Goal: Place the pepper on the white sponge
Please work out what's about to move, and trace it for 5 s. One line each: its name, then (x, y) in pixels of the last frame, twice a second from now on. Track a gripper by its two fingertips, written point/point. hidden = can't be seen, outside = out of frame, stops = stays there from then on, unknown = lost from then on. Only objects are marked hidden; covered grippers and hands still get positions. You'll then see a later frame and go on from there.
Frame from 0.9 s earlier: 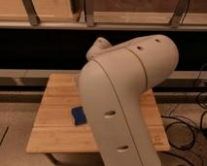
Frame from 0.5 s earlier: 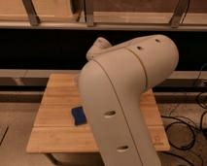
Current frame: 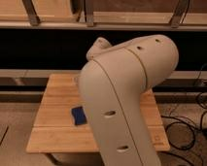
red pepper: hidden hidden hidden hidden hidden (95, 108) (95, 108) (95, 113) (92, 115) (90, 116) (88, 117)
robot's right gripper: (118, 85)/(134, 71) (118, 85)/(134, 71) (118, 85)/(134, 71) (116, 87)/(132, 73) (110, 92)/(126, 78) (97, 96)/(116, 85) (95, 99)/(114, 89) (91, 108)/(110, 99) (89, 115)/(107, 105) (86, 118)/(103, 108) (84, 119)/(101, 109)

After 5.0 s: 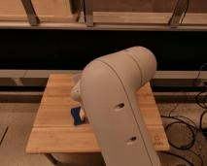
red pepper: (88, 117) hidden hidden hidden hidden hidden hidden (87, 103) (80, 113) (79, 118) (79, 118)
dark blue sponge: (79, 116) (77, 115) (76, 115) (76, 115) (74, 115) (73, 116) stops
robot's right gripper: (84, 119)/(101, 109) (77, 112)/(94, 100) (82, 114)/(99, 102) (86, 114)/(100, 101) (82, 116)/(96, 102) (88, 113)/(94, 106) (92, 108)/(95, 105) (87, 106)/(89, 103) (78, 116)/(81, 112) (75, 124)/(81, 116) (74, 125)/(81, 115)

